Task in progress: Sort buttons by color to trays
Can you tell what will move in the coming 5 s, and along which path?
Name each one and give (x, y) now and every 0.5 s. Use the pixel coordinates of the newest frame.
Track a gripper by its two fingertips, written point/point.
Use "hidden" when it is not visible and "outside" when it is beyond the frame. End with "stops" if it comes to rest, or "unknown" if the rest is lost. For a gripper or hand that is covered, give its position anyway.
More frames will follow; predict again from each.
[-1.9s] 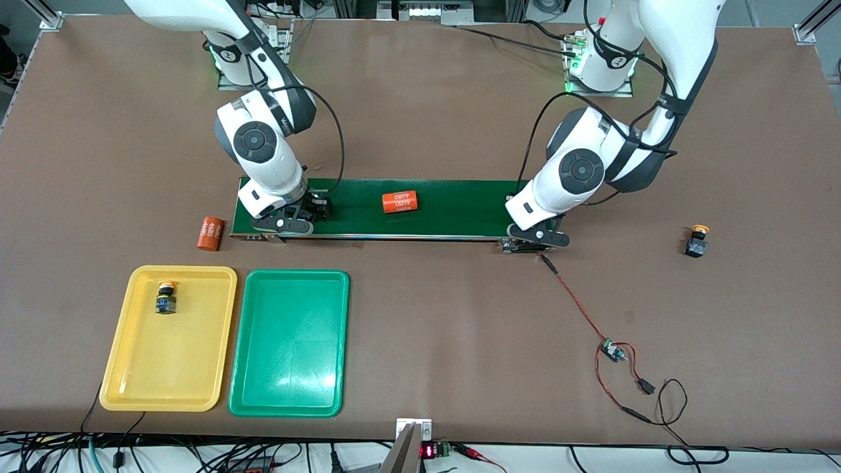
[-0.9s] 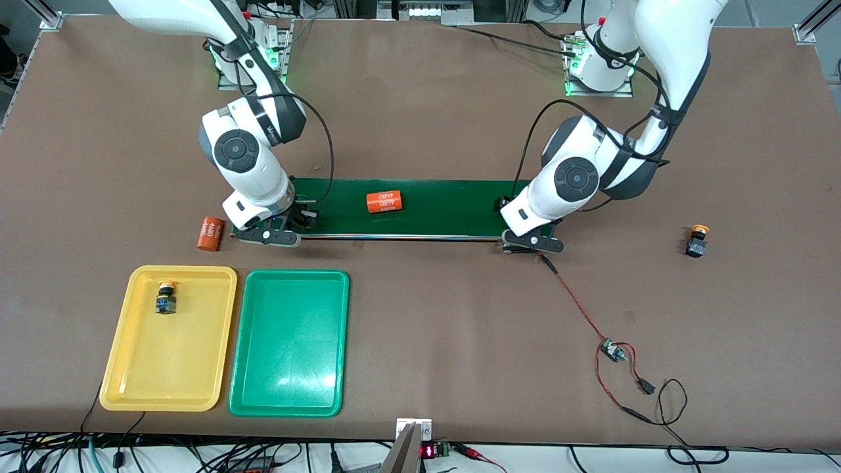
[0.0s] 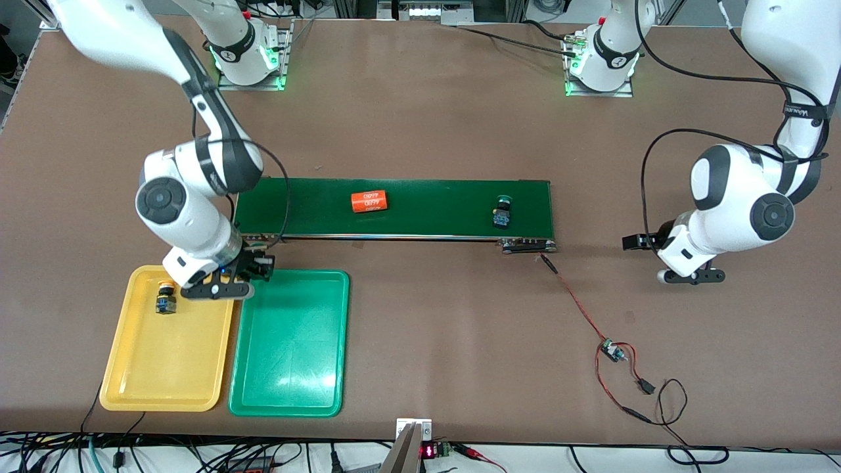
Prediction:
orange cylinder: (369, 201) (361, 201) (352, 201) (344, 201) (336, 200) (328, 200) (320, 200) (313, 200) (306, 200) (299, 200) (291, 200)
green push button: (258, 265) (258, 292) stops
green push button: (502, 212) (493, 212) (485, 212) (477, 212) (469, 212) (461, 212) (452, 212) (445, 211) (438, 210) (430, 210) (423, 210)
yellow push button: hidden (696, 240) (696, 240) (696, 240) (696, 240) (692, 237) (652, 215) (594, 207) (532, 202) (524, 203) (518, 204)
robot's left gripper: (625, 246)/(660, 245) (669, 243)/(704, 253) (690, 245)/(722, 261) (684, 243)/(713, 259) (679, 239)/(703, 253) (681, 240)/(694, 247) (645, 219)/(660, 225) (580, 211)/(596, 215) (528, 211)/(544, 213) (516, 214)/(531, 217) (514, 213)/(533, 216)
robot's right gripper: (249, 279)/(265, 278) (247, 307)/(263, 306) (243, 309)/(268, 308) (238, 306)/(273, 305) (220, 273)/(260, 273) (184, 207)/(229, 211) (149, 162)/(197, 167) (139, 179)/(186, 185) (128, 184)/(172, 191) stops

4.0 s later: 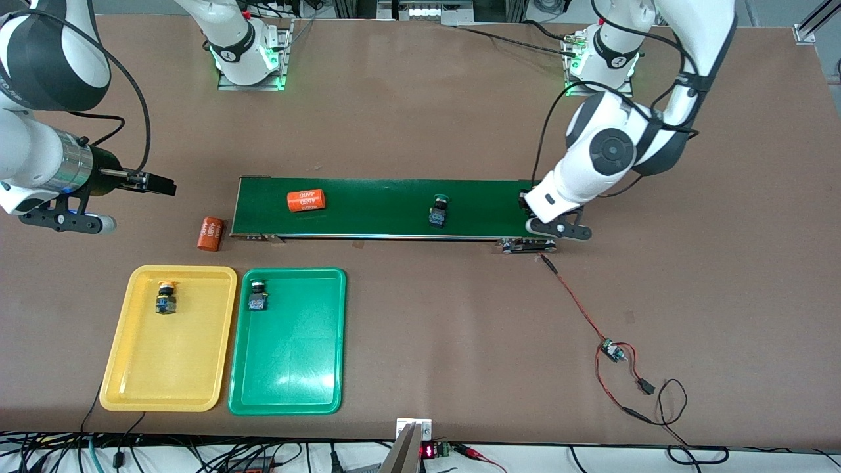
orange cylinder: (306, 200) (299, 200) (291, 200) (283, 200) (275, 200) hidden hidden hidden hidden (238, 198) (228, 203)
green push button: (438, 210) (430, 210) (422, 210) (415, 210) (408, 210) (401, 210) (394, 210) (386, 210) (378, 210) (370, 210) (362, 209)
yellow push button: (531, 202) (524, 203) (518, 204) (512, 205) (508, 206) (501, 206) (494, 206) (486, 206) (479, 206) (471, 205) (463, 205)
robot's left gripper: (528, 211)/(543, 213) (516, 214)/(531, 217) (514, 213)/(533, 216) (520, 218)/(557, 223) (597, 230)/(639, 227) (688, 225)/(734, 215) (744, 201)/(795, 196) (704, 198)/(756, 197) (728, 197)/(781, 195) (750, 196)/(801, 194) (734, 196)/(785, 194)
robot's right gripper: (128, 184)/(172, 191) (128, 186)/(172, 192) (123, 181)/(168, 187) (152, 188)/(195, 193) (198, 204)/(238, 210) (243, 206)/(281, 216) (267, 208)/(303, 220) (288, 207)/(325, 215) (297, 207)/(335, 211) (317, 212)/(355, 214) (325, 217)/(362, 218)

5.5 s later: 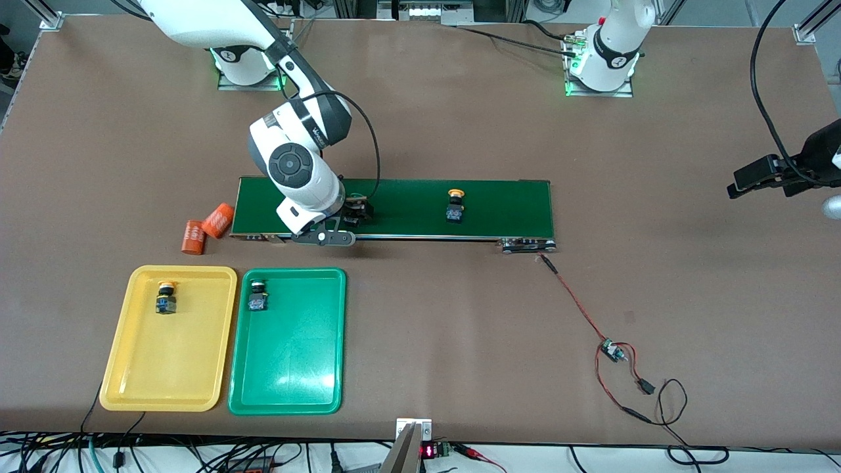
orange cylinder: (218, 219) (223, 225) (228, 231) (231, 235) (232, 236) (233, 236) hidden hidden hidden hidden hidden
orange cylinder: (193, 236) (175, 236) (158, 236) (147, 236) (154, 236) (161, 236) stops
green push button: (355, 209) (349, 209) (342, 209) (330, 212) (300, 223) (271, 234) (274, 262) (280, 272) (286, 283) (293, 310) (293, 311)
yellow push button: (455, 205) (446, 205) (438, 205) (430, 205) (422, 205) (414, 205) (405, 205) (397, 205) (389, 205) (380, 204) (372, 204)
robot's right gripper: (326, 216)/(362, 218) (325, 213)/(360, 214) (320, 211)/(353, 213) (327, 215)/(341, 216) (301, 224)/(317, 226) (261, 240)/(277, 241) (265, 270)/(281, 270) (275, 285)/(290, 284) (276, 286)/(292, 285) (271, 286)/(297, 284) (265, 277)/(301, 277)

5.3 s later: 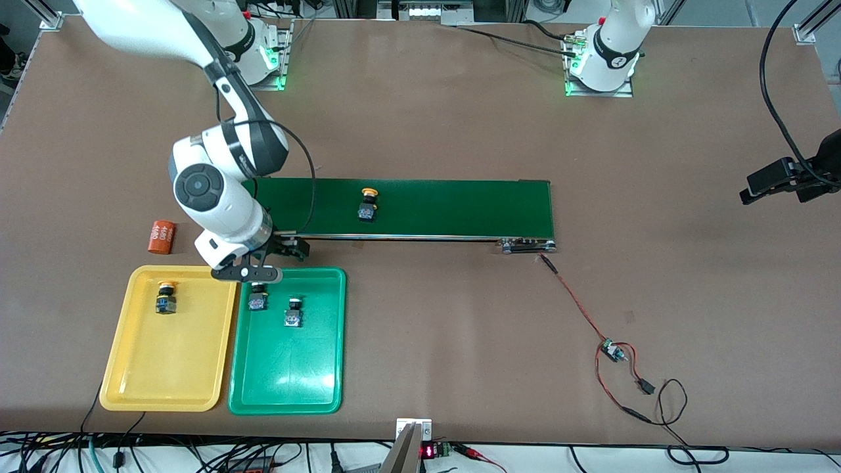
yellow push button: (368, 204) (359, 204) (352, 204) (344, 204) (336, 204) (328, 204) (320, 204) (313, 204) (309, 204) (278, 215) (221, 236)
robot's right gripper: (262, 257)/(300, 259) (236, 220)/(277, 222) (240, 191)/(279, 197) (269, 196)/(305, 201) (274, 198)/(310, 201) (286, 205)/(321, 208) (290, 208)/(325, 211) (294, 212)/(323, 213) (300, 215)/(316, 216) (284, 225)/(300, 226) (208, 250)/(226, 248)

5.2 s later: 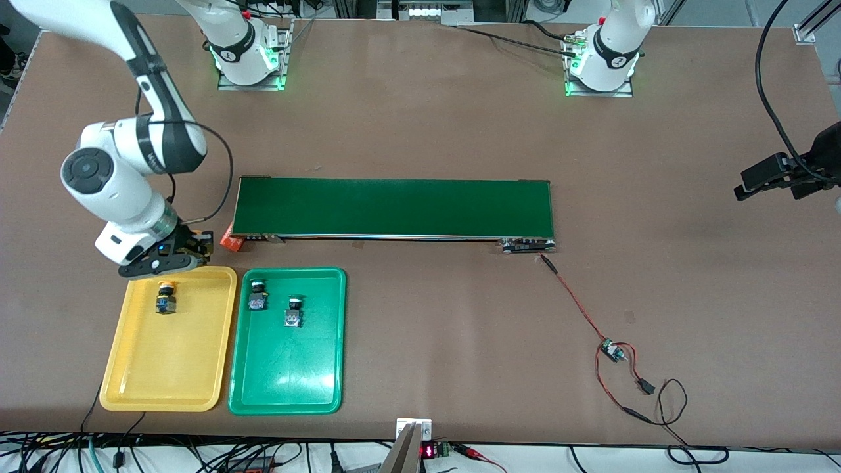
yellow push button: (196, 246) (192, 261) (189, 273) (190, 274) (192, 282) stops
robot's right gripper: (189, 261)/(206, 258) (179, 281)/(196, 277) (180, 289)/(196, 285) (181, 290)/(197, 286) (175, 293)/(208, 286) (164, 289)/(202, 282) (137, 257)/(180, 252) (102, 173)/(150, 178) (105, 160)/(155, 166) (96, 177)/(146, 183) (92, 182)/(142, 188)

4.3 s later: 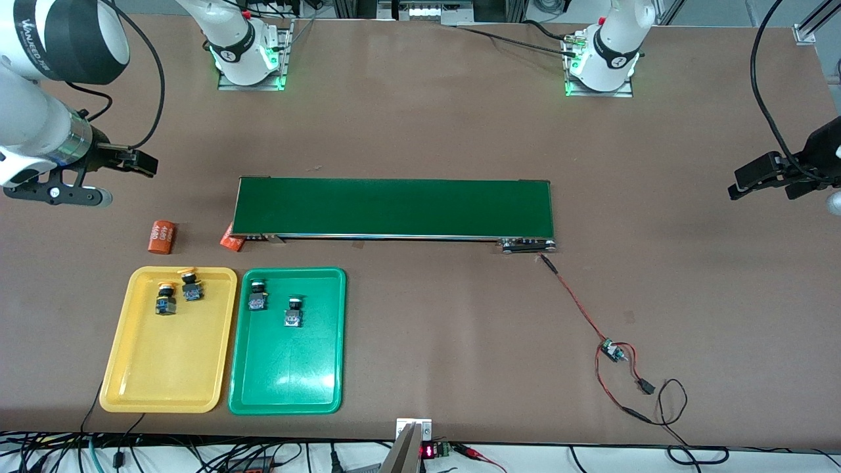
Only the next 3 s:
robot's right gripper: (98, 167)/(149, 173) (92, 182)/(142, 188) (78, 183)/(125, 188) (61, 183)/(108, 188) (55, 151)/(105, 156) (57, 146)/(108, 151) (59, 137)/(110, 141)

